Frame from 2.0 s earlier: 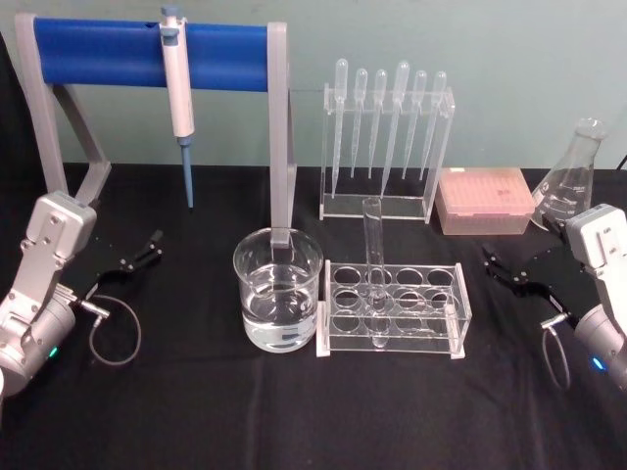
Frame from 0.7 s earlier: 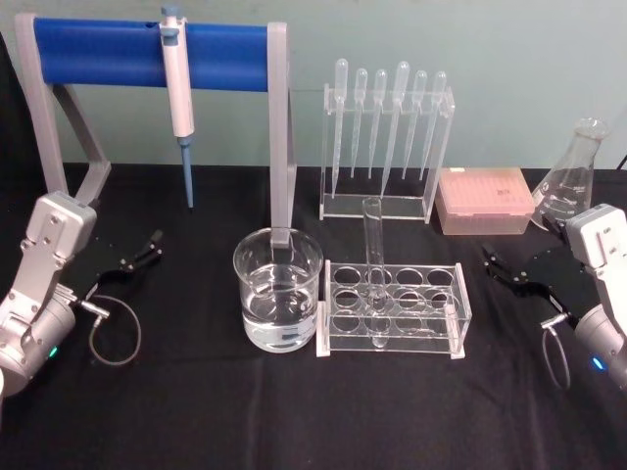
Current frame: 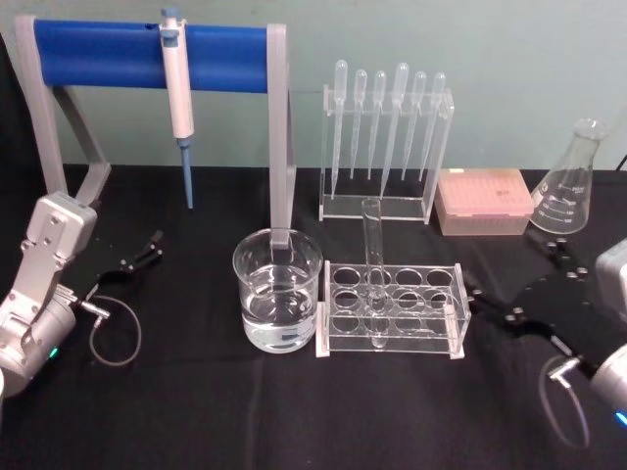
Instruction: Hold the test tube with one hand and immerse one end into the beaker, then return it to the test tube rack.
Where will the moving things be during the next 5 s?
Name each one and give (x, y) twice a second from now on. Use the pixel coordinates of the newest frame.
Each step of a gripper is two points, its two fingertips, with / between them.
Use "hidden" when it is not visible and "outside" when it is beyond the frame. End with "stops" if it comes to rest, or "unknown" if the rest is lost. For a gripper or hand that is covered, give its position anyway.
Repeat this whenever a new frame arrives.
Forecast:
clear glass test tube: (375, 273) (375, 273) (375, 273) (375, 273) (379, 257) (385, 229) (390, 207) stops
robot's right gripper: (465, 282)/(524, 241) (377, 284)/(421, 245) (353, 256)/(394, 224) (353, 244)/(378, 223) (361, 238)/(371, 230) (374, 210)/(385, 201) (380, 175)/(392, 166) stops

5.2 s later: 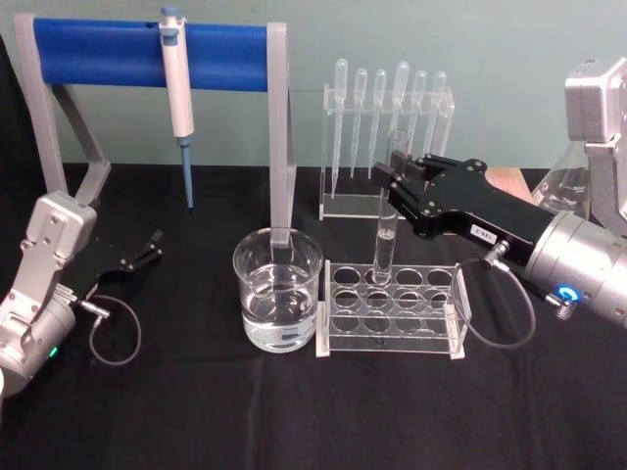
clear glass test tube: (390, 208) (390, 208) (390, 208) (389, 207) (385, 201) (381, 196) (350, 183) (295, 179) (277, 215) (277, 253) (279, 257)
robot's right gripper: (380, 176)/(392, 167) (380, 176)/(392, 167) (380, 176)/(392, 167) (380, 176)/(392, 167) (380, 176)/(392, 167) (380, 176)/(392, 167) (333, 143)/(345, 132) (272, 144)/(284, 133) (262, 187)/(274, 176) (263, 225)/(273, 215) (268, 228)/(278, 218)

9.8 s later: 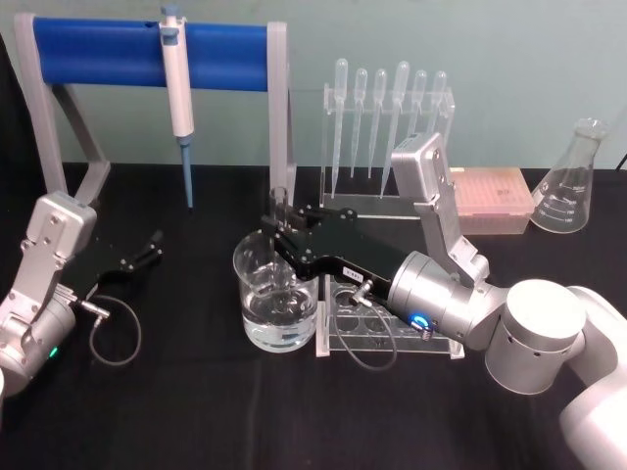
clear glass test tube: (281, 258) (281, 258) (281, 258) (281, 258) (281, 258) (281, 258) (281, 258) (281, 258) (281, 258) (280, 255) (280, 227)
robot's right gripper: (268, 227)/(278, 218) (268, 227)/(278, 218) (268, 227)/(278, 218) (268, 227)/(278, 218) (268, 227)/(278, 218) (268, 227)/(278, 218) (268, 227)/(278, 218) (268, 227)/(278, 218) (268, 227)/(278, 218) (268, 227)/(278, 218) (261, 201)/(272, 190)

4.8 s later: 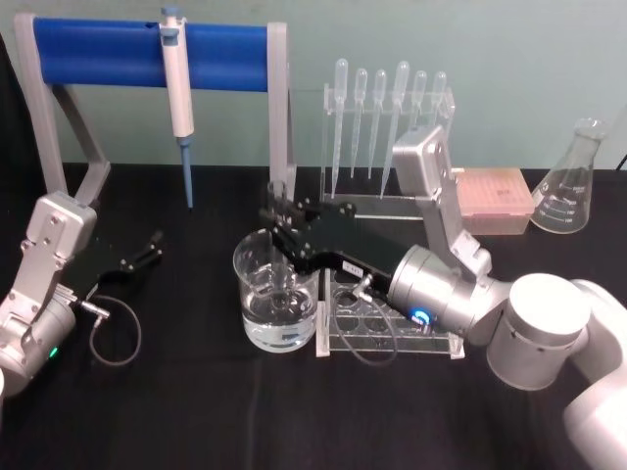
clear glass test tube: (279, 252) (281, 190) (339, 176) (364, 194) (381, 221) (386, 237) (382, 249) (380, 261) (376, 269) (370, 276) (366, 280)
robot's right gripper: (266, 221)/(276, 211) (265, 161)/(277, 149) (324, 134)/(337, 122) (378, 179)/(391, 169) (379, 196)/(391, 187) (378, 203)/(391, 194) (372, 217)/(384, 208) (369, 230)/(381, 221) (362, 244)/(374, 234) (355, 267)/(383, 243) (444, 308)/(503, 273)

